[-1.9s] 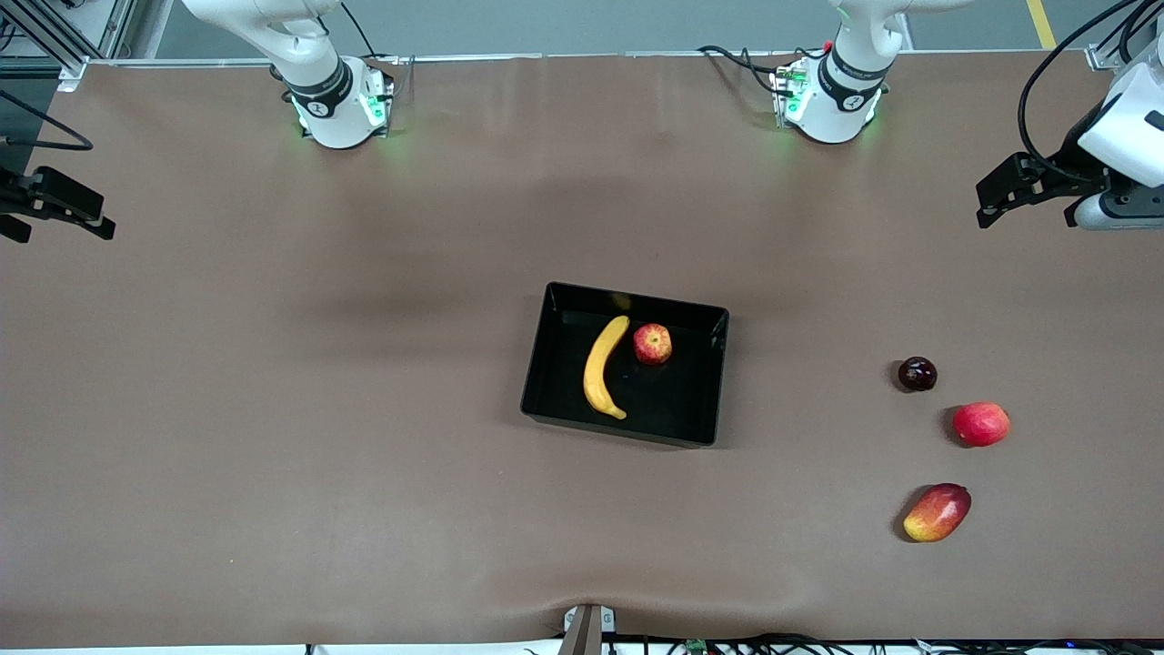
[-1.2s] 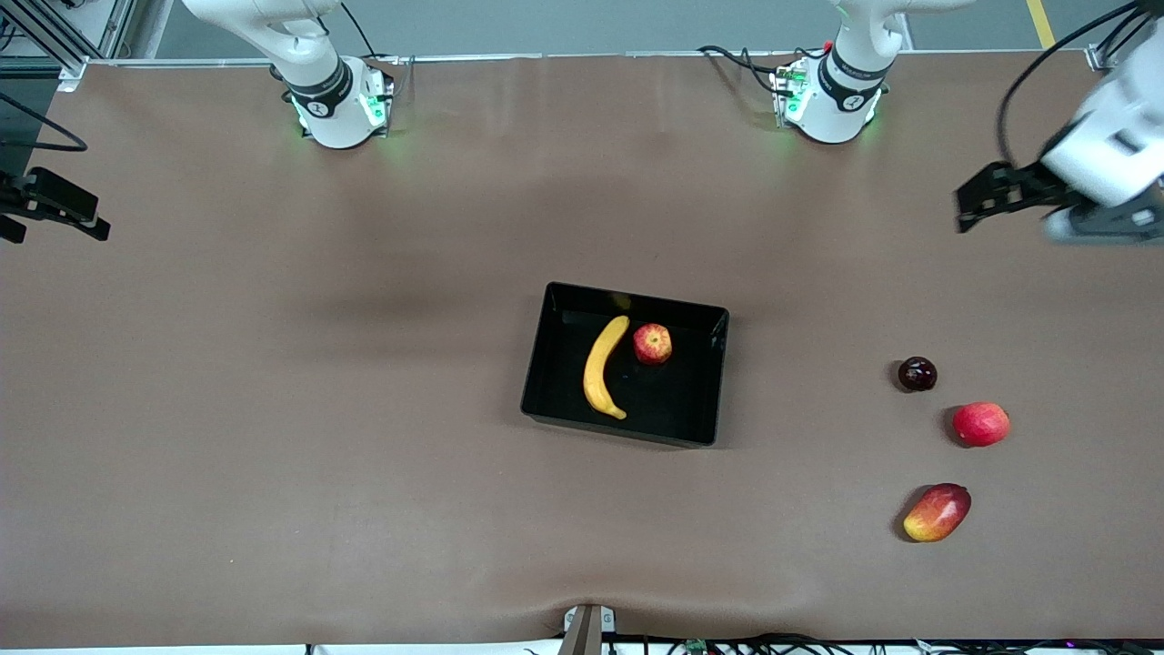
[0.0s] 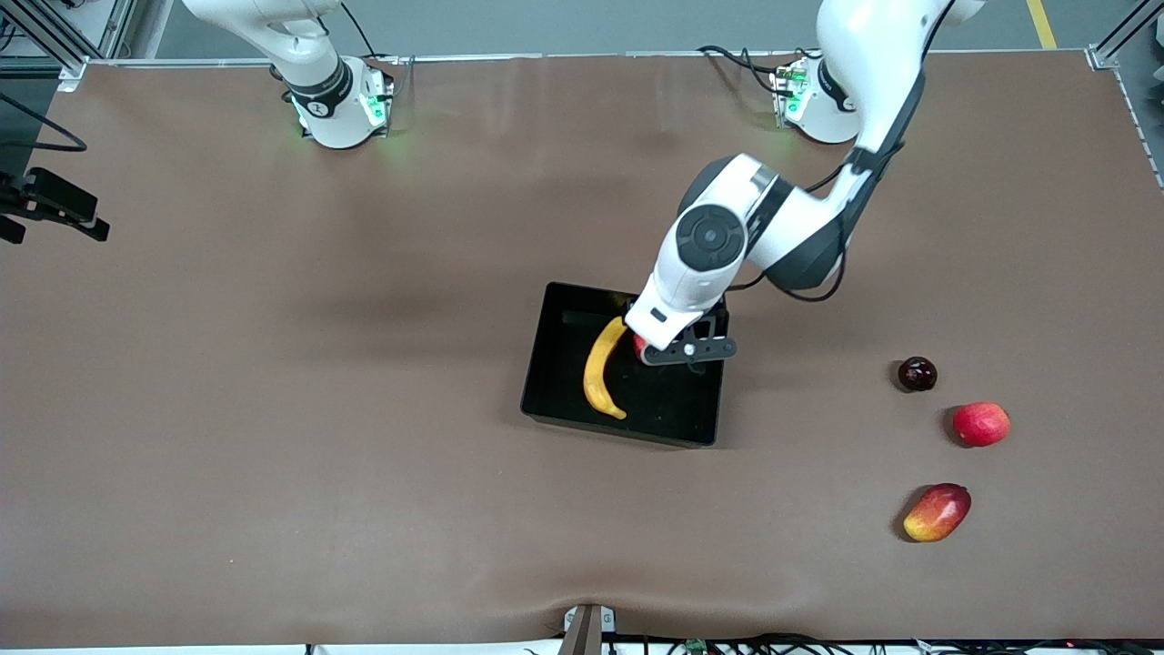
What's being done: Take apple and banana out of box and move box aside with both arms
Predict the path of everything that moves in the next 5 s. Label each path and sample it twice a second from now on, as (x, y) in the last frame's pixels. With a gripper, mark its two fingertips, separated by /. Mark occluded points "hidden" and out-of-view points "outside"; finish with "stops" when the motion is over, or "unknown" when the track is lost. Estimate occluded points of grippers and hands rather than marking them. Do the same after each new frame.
red-yellow apple: (651, 342) (651, 342) hidden hidden (737, 358) (855, 390) (894, 426) (913, 446) stops
robot's left gripper: (640, 322)/(693, 317) (624, 338)/(672, 329) (627, 345)/(673, 337) (631, 352)/(665, 347) (718, 356)/(759, 352) (840, 388)/(881, 383) (881, 432)/(916, 425) (900, 456)/(933, 447) (903, 459)/(944, 447) (846, 429)/(899, 420) (674, 372)/(727, 366)

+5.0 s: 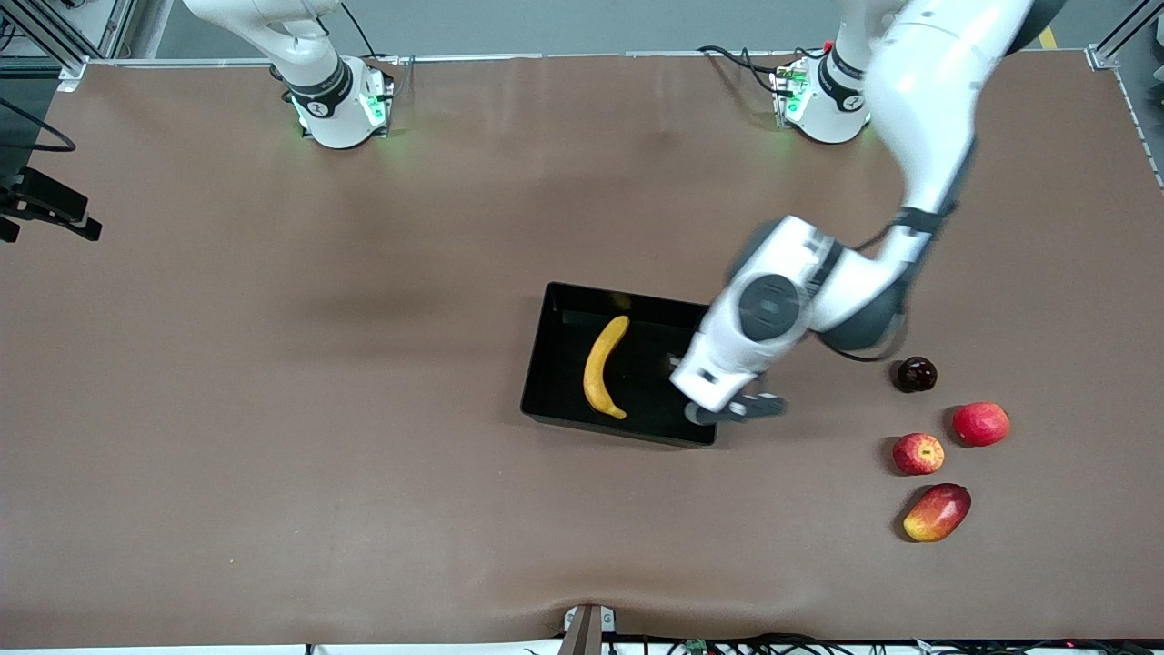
yellow banana: (602, 368) (602, 368) (600, 368) (599, 368) (606, 376) (652, 393) (737, 413) (791, 423) (844, 432) stops
black rectangular box: (626, 364) (626, 364) (626, 364) (626, 364) (626, 364) (626, 364) (626, 364) (626, 364) (626, 364) (603, 364) (578, 364)
robot's left gripper: (683, 375)/(737, 369) (604, 367)/(653, 367) (571, 358)/(618, 363) (568, 364)/(604, 370) (590, 381)/(610, 385) (610, 385)/(633, 389) (748, 420)/(770, 420) (828, 427)/(849, 427) (820, 442)/(841, 443) (827, 442)/(848, 444) (824, 444)/(866, 448)
robot's right gripper: (19, 235)/(96, 233) (19, 235)/(96, 234) (28, 238)/(104, 235) (80, 262)/(148, 257) (94, 271)/(160, 266) (171, 285)/(236, 272) (350, 315)/(408, 310) (447, 338)/(502, 338) (500, 354)/(551, 355) (521, 357)/(559, 357) (522, 368)/(524, 369)

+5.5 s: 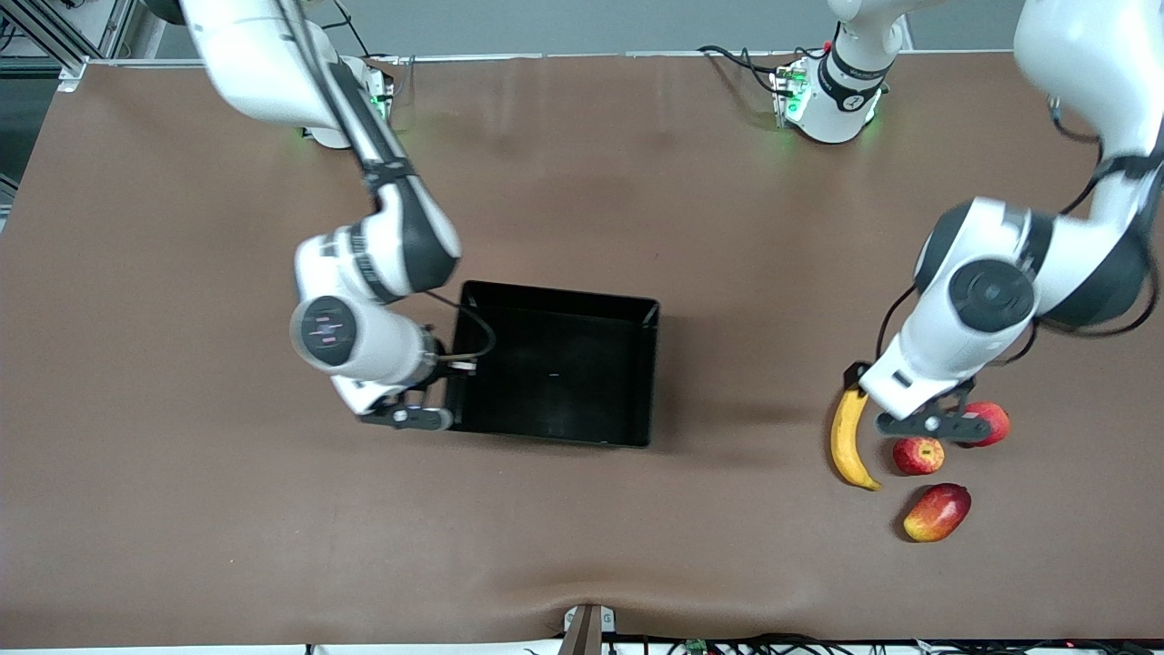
black rectangular box: (551, 364) (431, 365) (321, 353) (263, 336) stops
robot's left gripper: (862, 392)/(926, 395) (917, 339)/(992, 333) (966, 300)/(1046, 291) (990, 256)/(1072, 248) (993, 237)/(1073, 229) (989, 235)/(1070, 227) (984, 230)/(1065, 223) stops
robot's right gripper: (453, 371)/(456, 371) (329, 374)/(333, 374) (195, 365)/(198, 365) (161, 345)/(163, 345) (180, 338)/(183, 338) (139, 366)/(174, 363) (105, 420)/(165, 404) (95, 364)/(162, 352) (48, 230)/(124, 219) (51, 212)/(125, 202) (48, 209)/(122, 206)

